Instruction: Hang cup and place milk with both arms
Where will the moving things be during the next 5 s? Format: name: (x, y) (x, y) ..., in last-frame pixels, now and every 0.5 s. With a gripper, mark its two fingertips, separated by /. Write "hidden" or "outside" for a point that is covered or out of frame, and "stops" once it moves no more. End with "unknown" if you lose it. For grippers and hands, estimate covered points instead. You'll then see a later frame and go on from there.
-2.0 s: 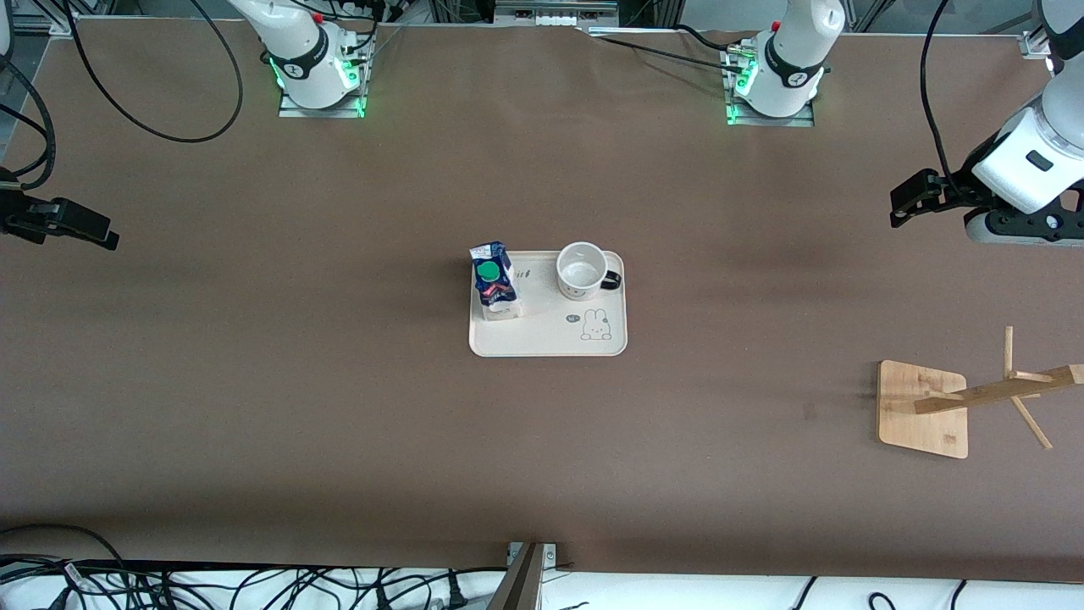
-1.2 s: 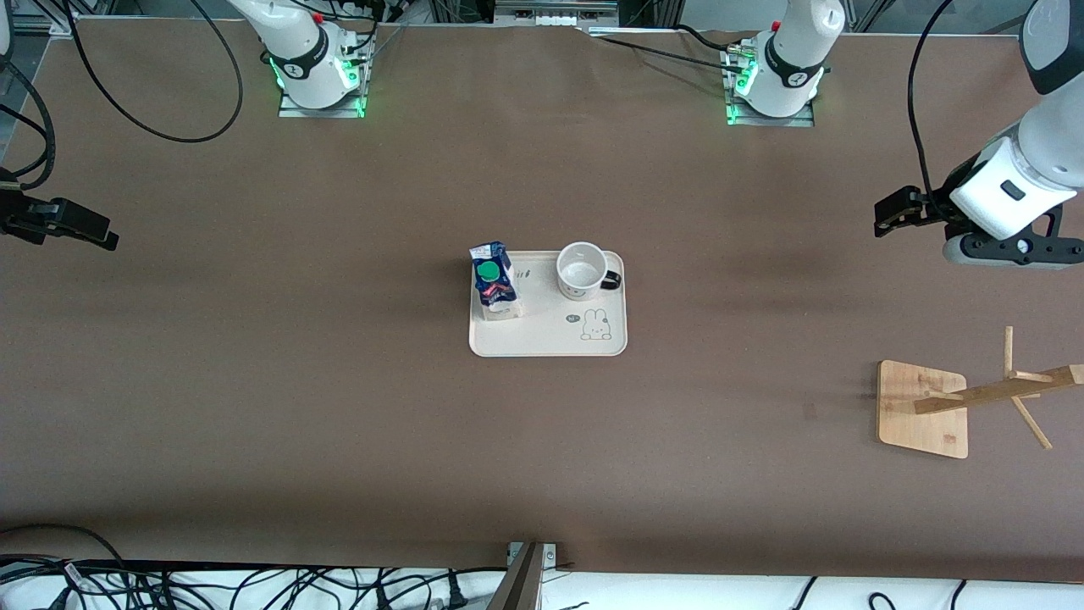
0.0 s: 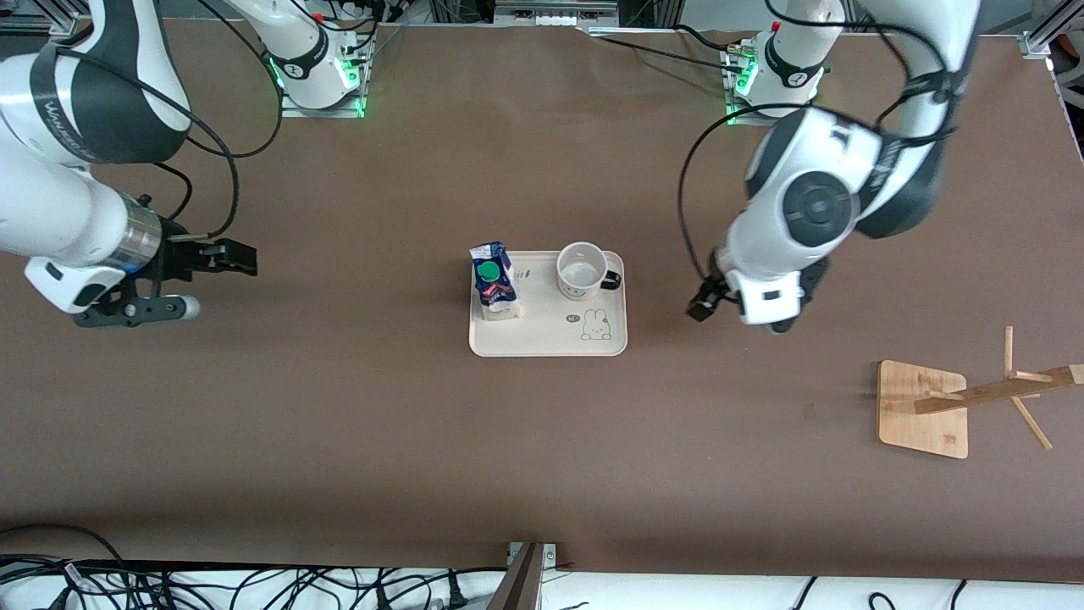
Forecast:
white smiley mug: (584, 271) (584, 271) (588, 272) (643, 279) (698, 286) (821, 319) (915, 346) (977, 347) (998, 349) (993, 376) (995, 394)
robot's left gripper: (699, 303)/(728, 260) (593, 310)/(603, 265) (579, 307)/(584, 284) (576, 300)/(577, 297) (689, 309)/(691, 306) (803, 327)/(807, 326) (897, 340)/(902, 339) (960, 341)/(964, 341) (991, 336)/(998, 336) (946, 327)/(992, 324) (906, 296)/(971, 295)
robot's right gripper: (189, 274)/(249, 269) (275, 284)/(331, 274) (386, 291)/(439, 290) (429, 291)/(480, 295) (414, 299)/(465, 305) (431, 290)/(483, 293) (453, 274)/(505, 273) (450, 272)/(501, 267) (457, 268)/(507, 262) (459, 272)/(507, 267) (468, 275)/(499, 271)

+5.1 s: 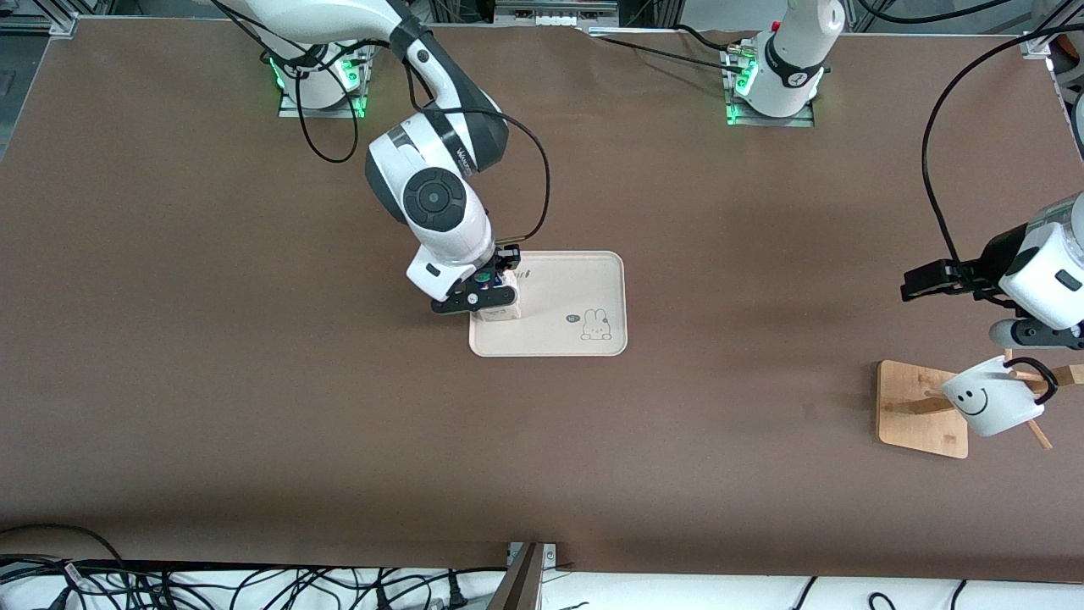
blue and white milk carton: (495, 283) (493, 286) (447, 278) (328, 284) (241, 298) (223, 318) (196, 318) (226, 319) (239, 304) (250, 307) (261, 310)
robot's left gripper: (907, 293)/(973, 293) (892, 257)/(960, 259) (892, 219)/(962, 225) (887, 222)/(957, 229) stops
robot's right gripper: (468, 275)/(498, 271) (473, 274)/(497, 271) (431, 257)/(456, 255) (292, 256)/(321, 256) (203, 276)/(232, 275) (199, 301)/(226, 301) (159, 307)/(185, 305) (193, 307)/(216, 307) (215, 291)/(237, 290) (227, 295)/(248, 294) (214, 298)/(257, 296)

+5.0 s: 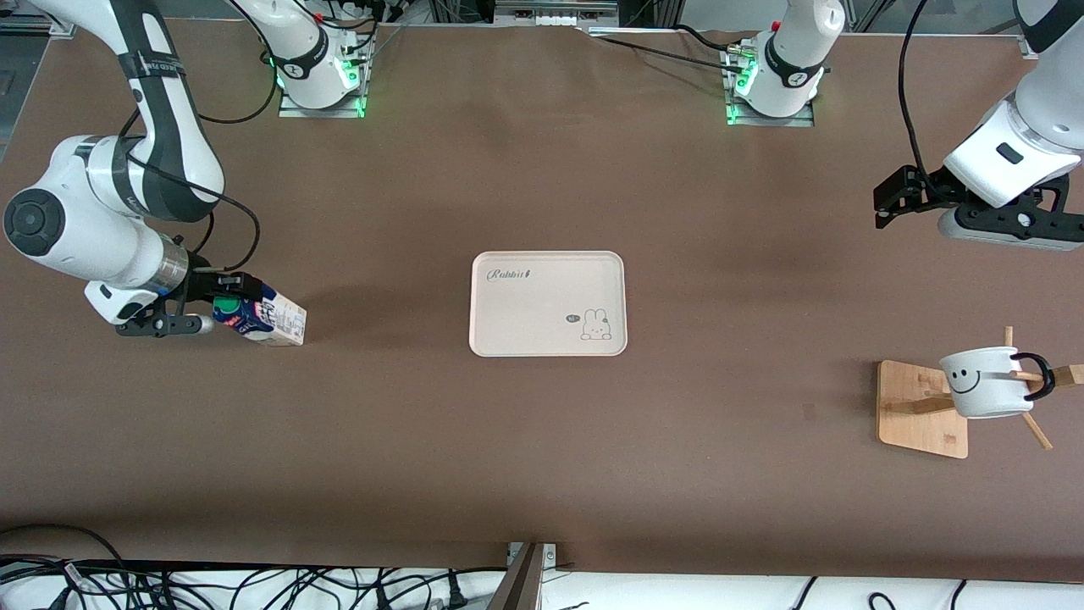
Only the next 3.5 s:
robot's right gripper: (216, 298)/(257, 297) (165, 288)/(216, 288) (82, 254)/(144, 256) (44, 232)/(113, 234) outside/(73, 227) (7, 217)/(85, 221) (26, 225)/(100, 227) (27, 226)/(101, 228)

